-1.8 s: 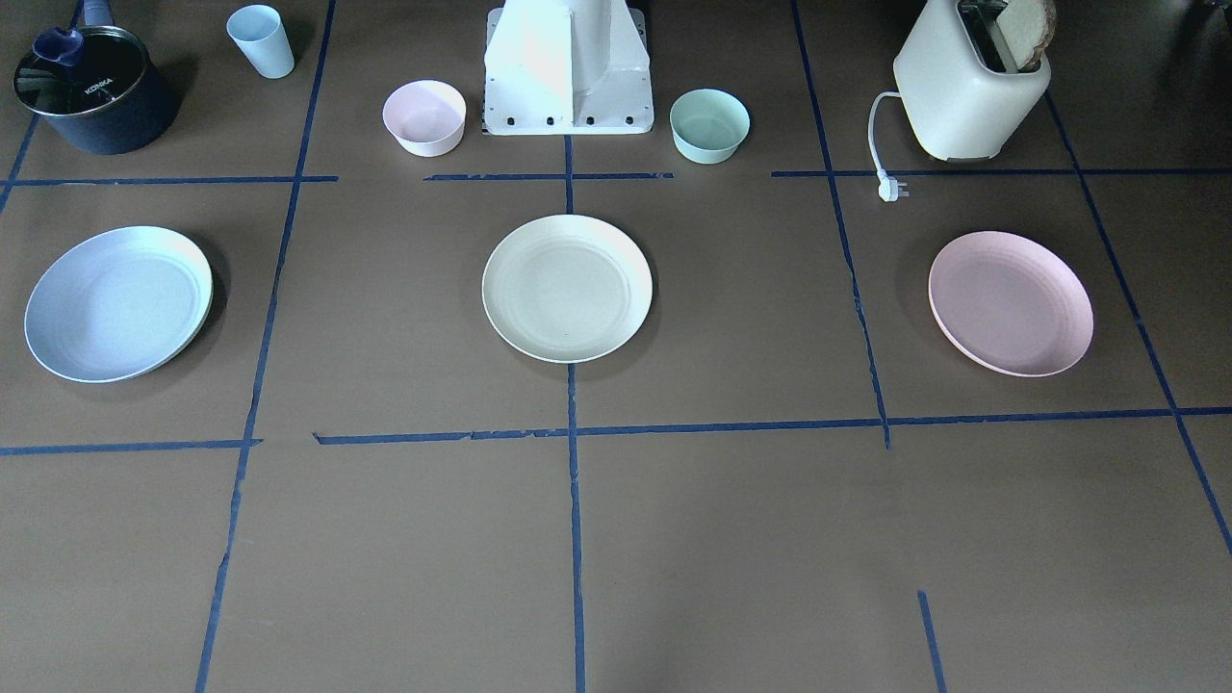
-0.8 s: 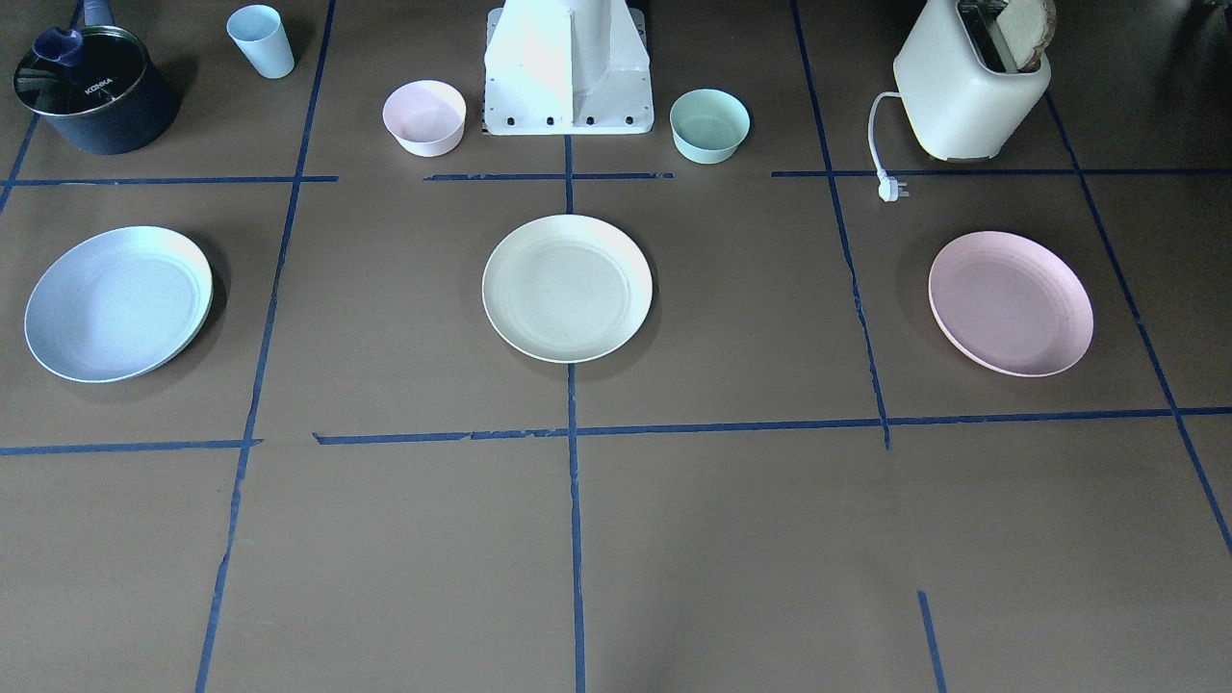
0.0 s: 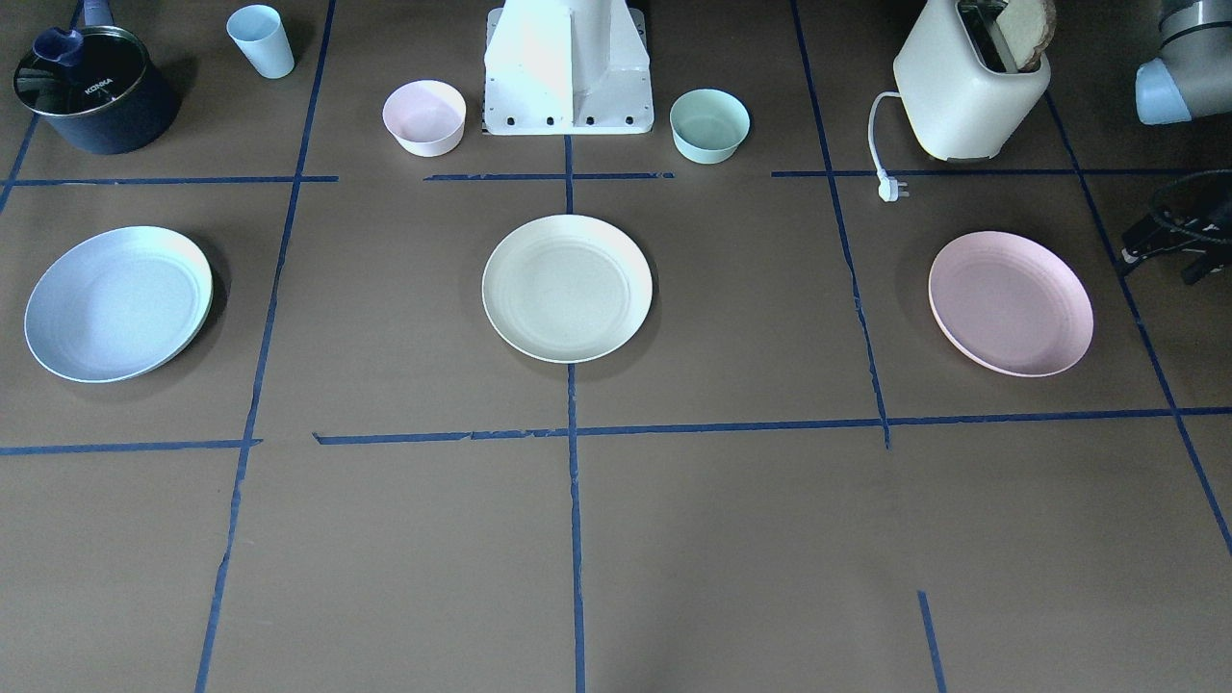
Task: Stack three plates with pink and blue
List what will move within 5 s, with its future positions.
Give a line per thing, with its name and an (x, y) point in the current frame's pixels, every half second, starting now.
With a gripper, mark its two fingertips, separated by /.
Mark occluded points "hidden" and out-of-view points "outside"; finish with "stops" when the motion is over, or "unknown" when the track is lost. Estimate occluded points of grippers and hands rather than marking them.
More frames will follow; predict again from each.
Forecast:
pink plate: (1011, 302) (1011, 302) (975, 300) (934, 297) (824, 290) (670, 280) (567, 275) stops
robot's left gripper: (1182, 282)/(1119, 275) (1120, 299)/(1064, 294) (1074, 298)/(1053, 297) (1019, 283)/(1016, 283) (893, 290)/(891, 290) (722, 276)/(719, 276) (638, 251)/(635, 251) (637, 253)/(632, 253) (718, 256)/(659, 257) (957, 294)/(883, 276) outside/(1170, 215)

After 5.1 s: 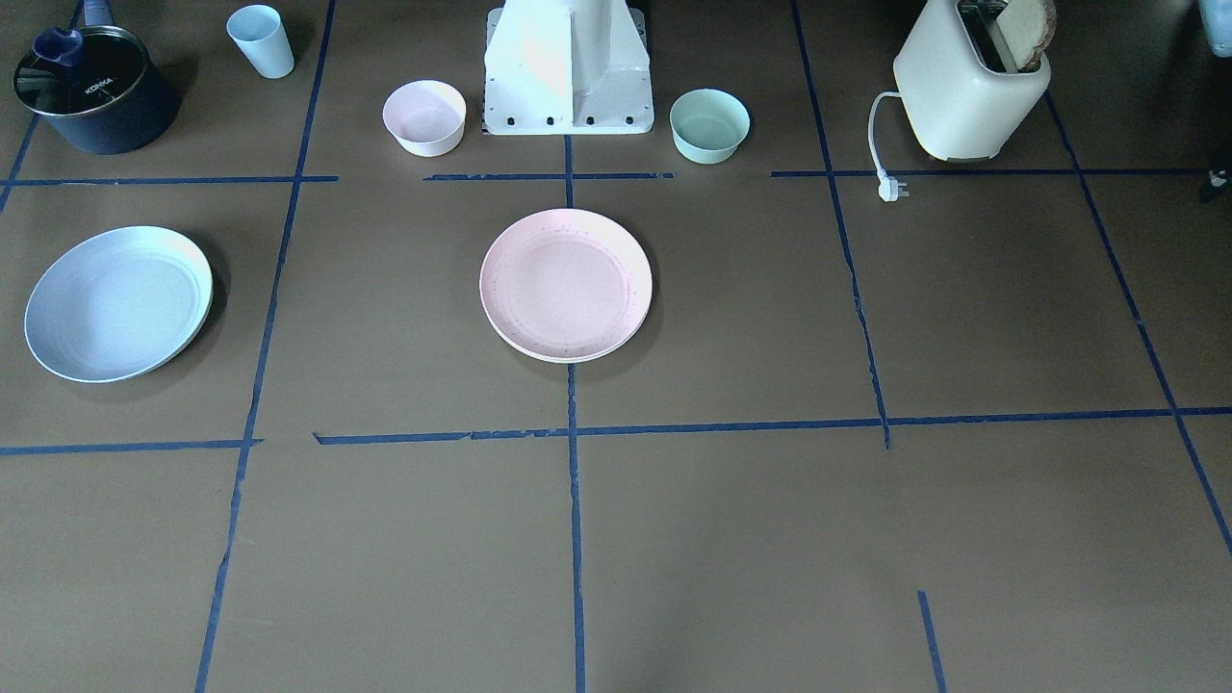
light blue plate: (117, 304) (117, 304) (119, 304) (125, 304) (133, 304) (182, 302) (232, 299) (349, 290) (486, 279) (556, 275) (563, 279)
robot's left gripper: outside/(1201, 199) outside/(1225, 157) stops
robot's right gripper: outside outside (28, 288)/outside (74, 296)/(26, 302) (75, 309)/(59, 311) (79, 306)/(76, 306) (133, 299)/(130, 299) (313, 297)/(311, 297) (453, 274)/(450, 274) (482, 267)/(479, 267) (490, 273)/(450, 273)

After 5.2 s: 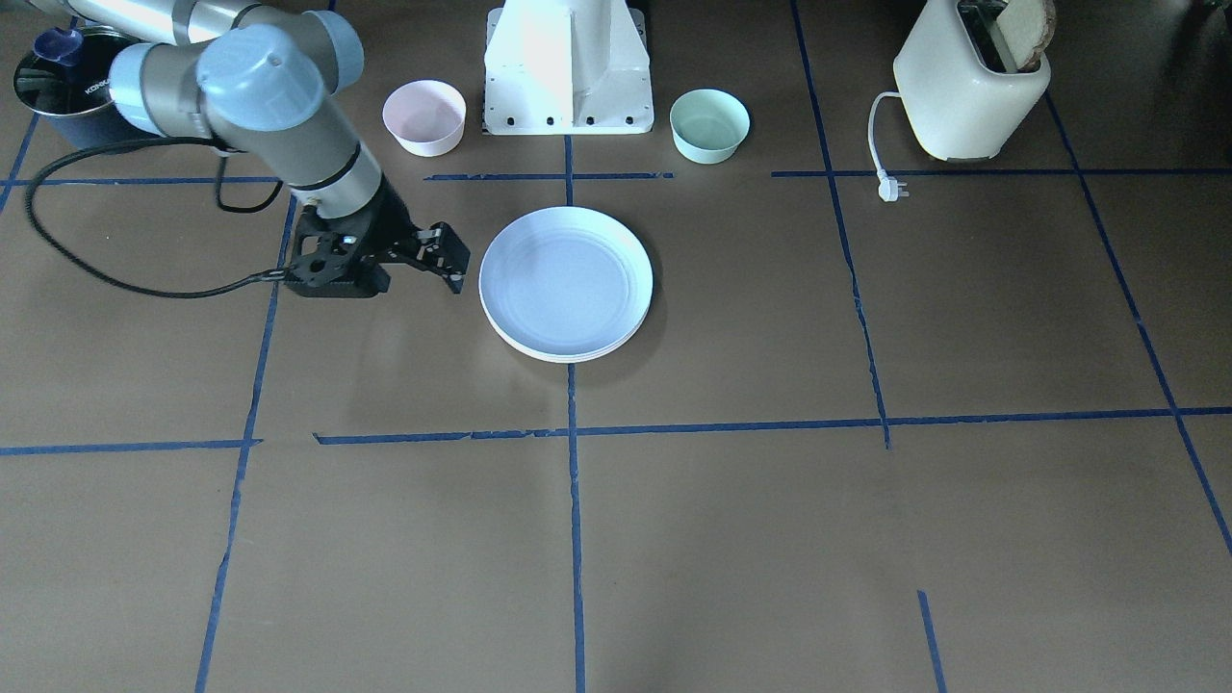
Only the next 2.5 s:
robot's right gripper: (454, 289)/(391, 288) (157, 340)/(76, 354) outside outside stops

